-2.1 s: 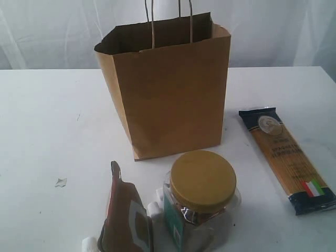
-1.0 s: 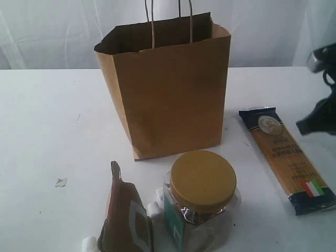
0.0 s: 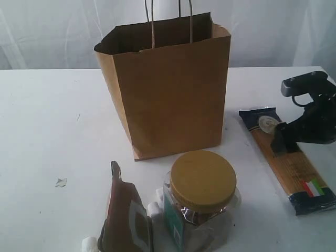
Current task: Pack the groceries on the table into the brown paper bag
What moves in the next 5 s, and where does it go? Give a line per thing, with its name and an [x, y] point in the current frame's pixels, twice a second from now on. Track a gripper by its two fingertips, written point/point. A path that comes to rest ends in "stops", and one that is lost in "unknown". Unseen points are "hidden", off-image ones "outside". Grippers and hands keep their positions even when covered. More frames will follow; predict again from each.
spaghetti packet: [287, 160] [287, 160] [287, 159] [288, 159] [288, 159] [290, 150] [292, 141] [295, 124] [300, 71] [304, 18] [293, 11]
robot's right gripper: [275, 150]/[312, 139] [259, 160]/[294, 149] [265, 158]/[300, 146] [268, 161]/[298, 158] [273, 161]/[293, 159] [281, 153]/[297, 152] [292, 137]/[309, 135] [287, 118]/[303, 118] [297, 62]/[309, 68] outside outside

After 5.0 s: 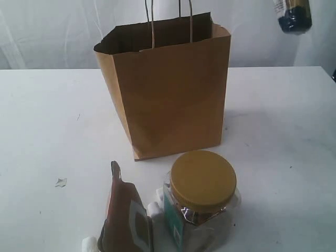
spaghetti packet: [293, 11] [243, 9] [243, 9] [243, 9] [233, 7] [245, 8] [252, 8] [277, 7] [246, 7] [218, 6] [215, 4]

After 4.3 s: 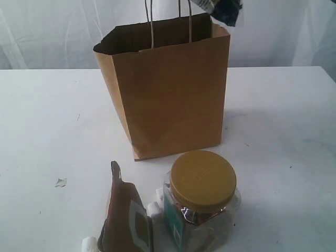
spaghetti packet: [219, 7] [216, 5] [213, 3] [209, 4] [253, 4] [269, 4] [244, 6] [247, 9] [256, 7] [265, 5] [264, 3]

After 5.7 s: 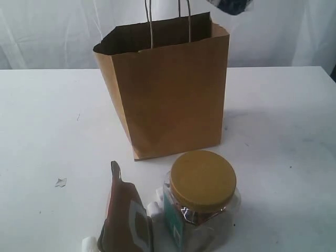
spaghetti packet: [231, 5] [162, 17] [131, 14] [173, 5] [196, 6] [185, 10] [175, 15] [173, 12] [172, 10] [170, 12] [169, 30]
robot's right gripper: outside outside [142, 19]/[141, 3] outside outside outside [178, 6]/outside outside outside outside [170, 27]/[174, 17]

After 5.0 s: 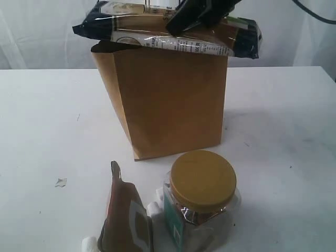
spaghetti packet: [169, 30] [156, 6] [183, 5] [210, 4] [202, 13] [179, 26] [187, 28] [189, 32] [182, 52] [172, 78] [172, 78]
robot's right gripper: [170, 27]/[174, 17] outside outside outside [187, 16]/[191, 2] [178, 22]/[183, 9] [191, 29]/[196, 18] [188, 29]/[194, 18] [185, 25]/[193, 11] [181, 17]/[190, 4] outside

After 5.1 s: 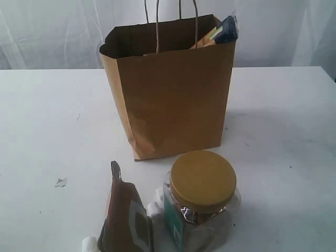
clear jar with gold lid: [201, 205] [201, 205] [201, 205] [201, 205] [201, 205] [201, 205] [201, 204] [199, 198] stops
robot's right gripper: outside outside outside outside outside [278, 202]/[279, 202] [242, 230]/[242, 230] [234, 218]/[234, 218] [235, 182]/[235, 182] [230, 210]/[230, 210] [212, 238]/[212, 238]

